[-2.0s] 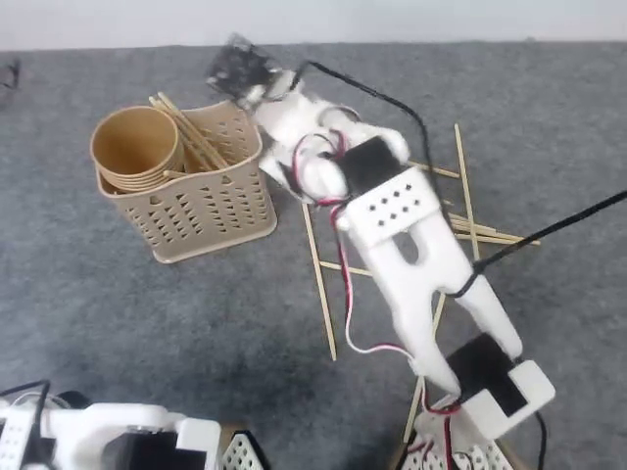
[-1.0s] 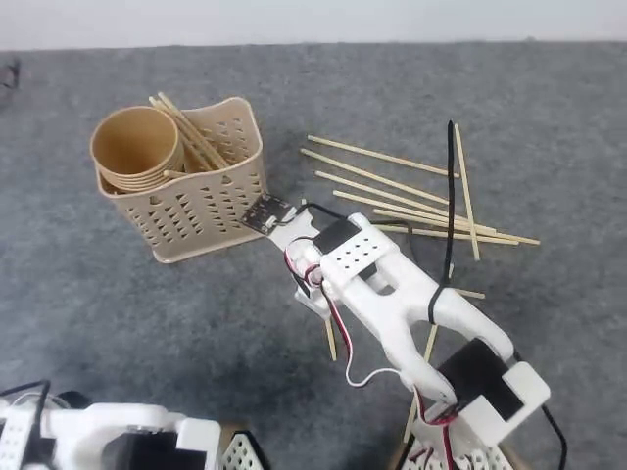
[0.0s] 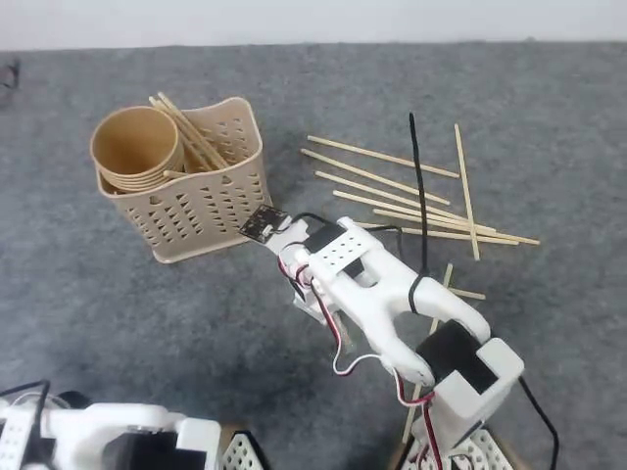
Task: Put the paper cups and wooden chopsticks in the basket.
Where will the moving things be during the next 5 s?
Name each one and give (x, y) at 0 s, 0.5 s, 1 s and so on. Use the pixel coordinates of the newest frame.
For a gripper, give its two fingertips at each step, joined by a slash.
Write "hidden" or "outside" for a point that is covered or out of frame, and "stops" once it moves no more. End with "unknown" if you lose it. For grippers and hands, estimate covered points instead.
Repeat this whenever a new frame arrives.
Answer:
wooden chopstick: (315, 280) (314, 267) (353, 231) (339, 209) (311, 192) (279, 167) (232, 175) (221, 178) stops
wooden chopstick: (399, 277) (399, 277) (399, 277) (399, 277) (399, 277) (399, 277) (399, 277) (399, 277) (399, 277) (398, 280) (395, 292)
right gripper: (315, 285)/(321, 280) (318, 277)/(325, 272) (352, 236)/(359, 230) (336, 213)/(343, 207) (308, 195)/(315, 189) (277, 171)/(284, 163) (272, 147)/(295, 126) (352, 202)/(376, 185) (372, 279)/(389, 256) (382, 295)/(394, 274) (387, 296)/(392, 286)

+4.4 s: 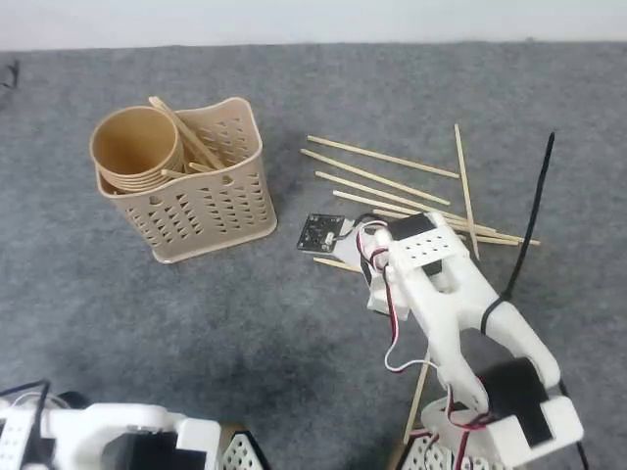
wooden chopstick: (399, 277) (395, 289) (392, 255) (360, 178) (211, 102) (168, 71) (168, 66) (194, 65) (188, 74) (177, 83) (190, 99)
wooden chopstick: (430, 352) (430, 352) (427, 365) (420, 385) stops
right gripper: (381, 295)/(395, 271) (386, 296)/(393, 284) (388, 257)/(392, 250) (357, 180)/(363, 173) (208, 103)/(215, 95) (165, 73)/(171, 66) (160, 64)/(168, 58) (183, 57)/(192, 52) (180, 70)/(188, 65) (169, 82)/(179, 76) (179, 94)/(191, 87)

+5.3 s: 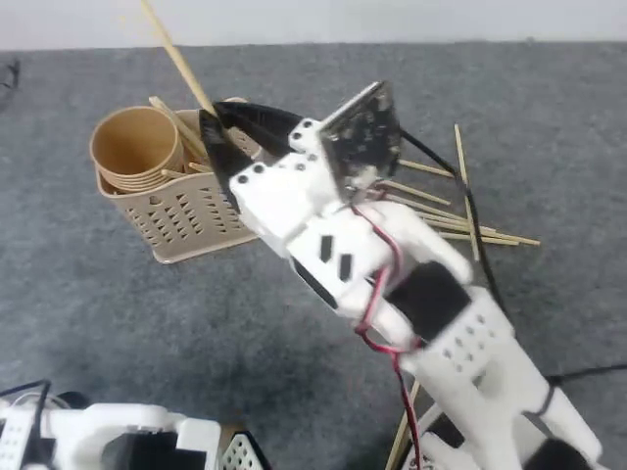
wooden chopstick: (214, 116) (218, 86) (216, 94) (196, 119) (212, 157) (291, 281) (303, 300) stops
right gripper: (204, 111)/(216, 104) (203, 73)/(213, 68) (202, 83)/(211, 76) (179, 109)/(188, 101) (176, 123)/(193, 103) (194, 109)/(215, 88) (264, 135)/(288, 115) (301, 187)/(327, 167) (299, 233)/(324, 214) (297, 279)/(322, 262) (292, 291)/(316, 275)

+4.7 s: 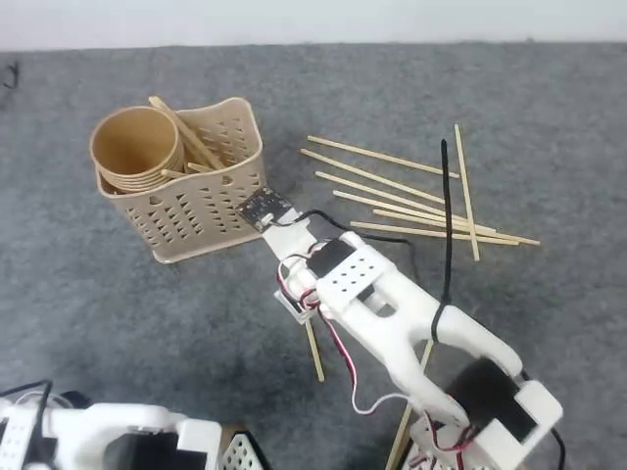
wooden chopstick: (303, 300) (303, 300) (303, 300) (303, 300) (304, 298) (336, 264) (326, 294) (324, 300) (324, 297) (326, 286) (307, 190)
right gripper: (293, 288)/(317, 271) (292, 294)/(316, 278) (289, 300)/(312, 284) (288, 301)/(305, 289) (298, 294)/(306, 289) (330, 266)/(336, 259) (345, 264)/(358, 252) (320, 288)/(340, 272) (317, 294)/(327, 287) (322, 287)/(328, 281) (306, 196)/(315, 189)

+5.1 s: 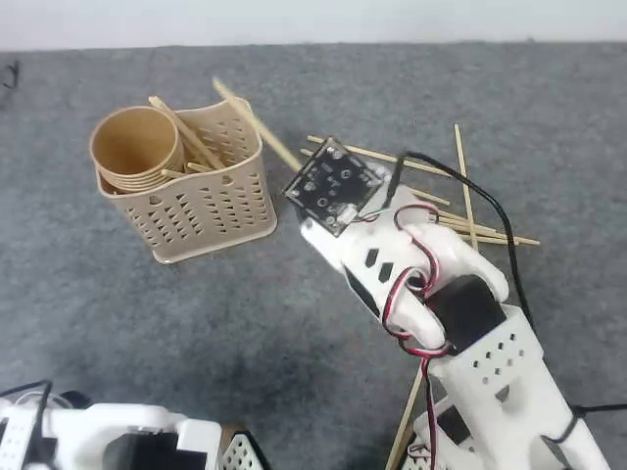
wooden chopstick: (304, 174) (204, 106) (204, 76) (205, 104) (207, 131) (208, 155) stops
wooden chopstick: (466, 192) (466, 192) (466, 192) (466, 192) (466, 192) (466, 192) hidden hidden hidden hidden (502, 192)
wooden chopstick: (414, 212) (414, 212) (414, 212) (414, 212) (414, 212) (415, 211) (420, 202) (426, 192) (413, 199) (365, 238) (317, 277)
wooden chopstick: (457, 227) (457, 227) (457, 227) (457, 227) (457, 227) (457, 226) (460, 216) (462, 207) (429, 179) (323, 116) (216, 52)
right gripper: (304, 181)/(312, 174) (195, 107)/(203, 95) (201, 70)/(211, 61) (284, 124)/(294, 110) (367, 178)/(377, 158) (439, 223)/(448, 199) (439, 213)/(447, 195) (440, 203)/(445, 191) (406, 174)/(411, 166) (303, 109)/(313, 102) (201, 44)/(214, 37)

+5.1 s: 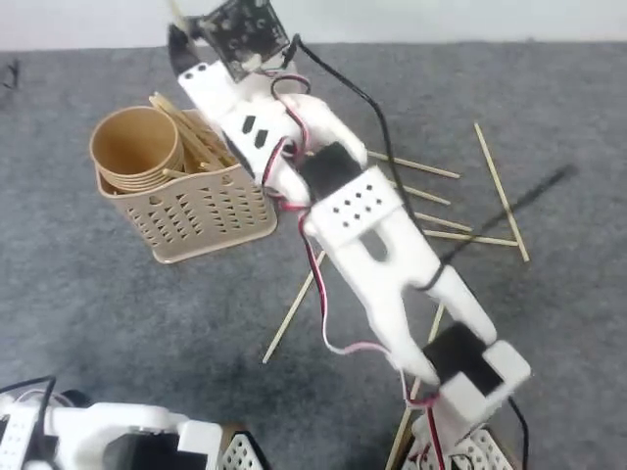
wooden chopstick: (502, 192) (502, 192) (502, 192) (502, 192) (502, 192) (498, 191) (490, 178) (494, 120) (380, 116) (266, 111) (198, 108)
wooden chopstick: (188, 35) (219, 90) (216, 137) stops
right gripper: (173, 26)/(188, 20) (212, 84)/(222, 80) (338, 174)/(361, 152) (528, 196)/(555, 184) (497, 217)/(522, 207) (494, 216)/(515, 207) (503, 205)/(511, 200) (512, 158)/(520, 153) (390, 142)/(400, 137) (269, 126)/(280, 120) (196, 117)/(208, 110)

